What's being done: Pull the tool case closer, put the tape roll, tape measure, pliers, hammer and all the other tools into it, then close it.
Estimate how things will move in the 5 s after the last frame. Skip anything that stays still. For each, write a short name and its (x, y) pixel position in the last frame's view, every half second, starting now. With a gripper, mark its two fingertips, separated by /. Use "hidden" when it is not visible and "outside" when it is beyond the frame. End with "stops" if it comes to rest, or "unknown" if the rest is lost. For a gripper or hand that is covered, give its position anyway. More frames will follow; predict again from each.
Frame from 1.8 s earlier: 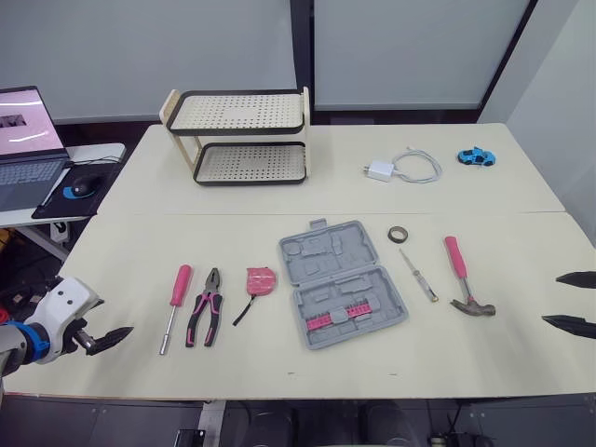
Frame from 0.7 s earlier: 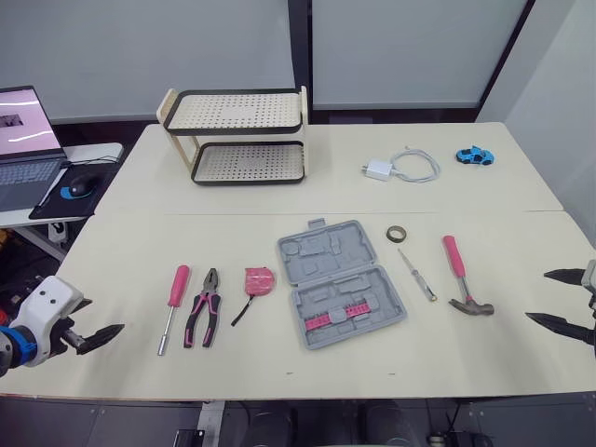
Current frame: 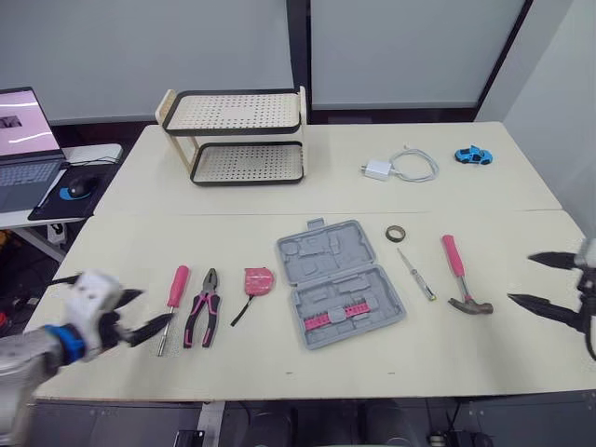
grey plastic tool case: (341, 283) (341, 283) (341, 283) (341, 283) (341, 283) (340, 285) (344, 294) (354, 315) (356, 328) (353, 331) (350, 334)
left gripper: (143, 291)/(174, 313) (248, 280)/(268, 300) (270, 288)/(275, 291) (280, 290)/(284, 292) (292, 283)/(294, 285) (292, 284)/(295, 286) (297, 292)/(299, 294) (304, 310)/(307, 312) (305, 319)/(308, 322) (304, 321)/(307, 323) (301, 321)/(304, 324)
right gripper: (527, 257)/(508, 294) (421, 252)/(412, 273) (396, 258)/(394, 261) (383, 259)/(381, 262) (378, 261)/(376, 263) (376, 267)/(374, 269) (382, 281)/(380, 282) (396, 302)/(394, 304) (399, 316)/(397, 318) (398, 320)/(396, 321) (396, 325)/(394, 327)

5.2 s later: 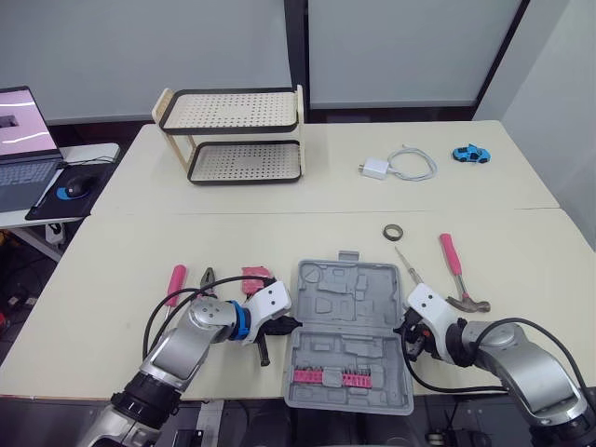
grey plastic tool case: (348, 336) (350, 342) (353, 345) (353, 348) stops
left gripper: (300, 322)/(303, 325) (300, 331)/(303, 333) (302, 335)/(304, 337) (302, 336)/(304, 339) (302, 337)/(304, 340) (302, 339)/(304, 341) (299, 339)/(302, 342) (277, 327)/(279, 331) (201, 308)/(207, 314) (101, 305)/(119, 317) (88, 316)/(120, 336)
right gripper: (395, 329)/(393, 331) (395, 332)/(394, 334) (398, 333)/(396, 335) (398, 335)/(396, 337) (398, 337)/(396, 338) (398, 338)/(397, 339) (403, 336)/(402, 338) (424, 325)/(422, 328) (477, 306)/(474, 311) (543, 291)/(536, 305) (544, 287)/(525, 326)

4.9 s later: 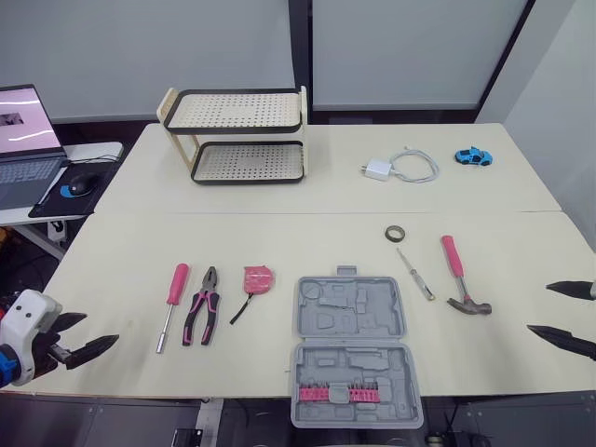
black tape roll: (395, 233) (395, 233) (395, 233) (395, 233) (395, 233) (395, 233) (395, 233) (395, 233) (391, 233) (385, 244) (380, 258)
left gripper: (88, 315)/(119, 335) (91, 318)/(122, 339) (96, 323)/(128, 345) (107, 319)/(137, 342) (171, 291)/(197, 319) (234, 264)/(257, 297) (276, 246)/(297, 281) (295, 240)/(317, 275) (302, 238)/(325, 275) (285, 254)/(303, 294) (261, 275)/(273, 317)
right gripper: (546, 287)/(526, 325) (538, 290)/(521, 330) (537, 290)/(520, 329) (529, 277)/(512, 318) (478, 257)/(461, 291) (427, 236)/(410, 263) (393, 227)/(381, 246) (384, 229)/(377, 245) (384, 232)/(382, 241) (380, 245)/(378, 252) (376, 261)/(373, 266)

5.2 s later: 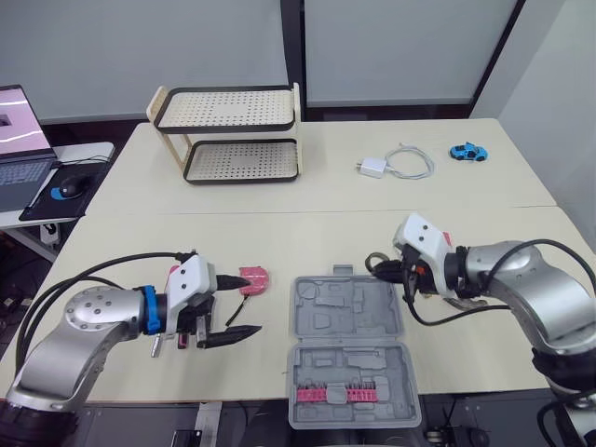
black tape roll: (377, 264) (342, 275) (306, 287) stops
right gripper: (374, 267)/(371, 272) (339, 278)/(335, 283) (304, 290)/(300, 294) (303, 291)/(300, 295) (303, 291)/(300, 295) (304, 291)/(301, 295) (303, 288)/(300, 293) stops

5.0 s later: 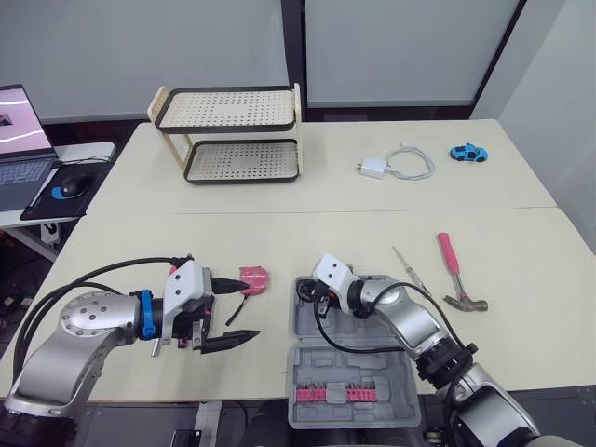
left gripper: (250, 286)/(261, 331) (250, 286)/(260, 331) (201, 283)/(220, 319) (124, 283)/(156, 304) (101, 299)/(139, 315) (95, 327)/(134, 342) (91, 338)/(129, 353) (98, 338)/(134, 354) (148, 325)/(182, 340) (199, 304)/(237, 314) (236, 291)/(272, 296)
right gripper: (301, 286)/(299, 291) (301, 280)/(298, 285) (355, 283)/(352, 290) (453, 295)/(448, 303) (539, 305)/(524, 320) (555, 303)/(531, 334) (546, 296)/(524, 333) (532, 294)/(512, 333) (472, 280)/(461, 330) (418, 280)/(413, 333) (383, 280)/(382, 335)

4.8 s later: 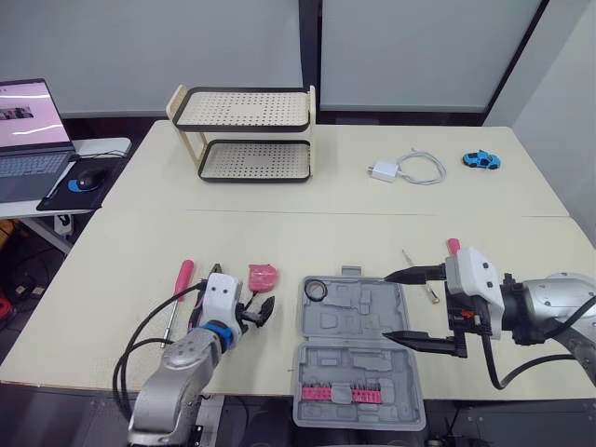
pink tape measure: (258, 280) (258, 280) (257, 291) (256, 315) (254, 331) (252, 334) stops
left gripper: (233, 291)/(274, 296) (243, 293)/(270, 297) (250, 307)/(262, 309) (251, 334)/(255, 336) (245, 351)/(249, 353) (241, 353)/(245, 355) (229, 349)/(241, 360) (204, 311)/(218, 355) (231, 317)/(232, 362) (241, 316)/(240, 359) (248, 317)/(247, 358)
right gripper: (383, 279)/(382, 334) (384, 282)/(382, 337) (384, 285)/(382, 341) (382, 291)/(382, 347) (378, 297)/(380, 355) (377, 300)/(379, 358) (376, 300)/(377, 359) (368, 298)/(369, 359) (362, 304)/(359, 360) stops

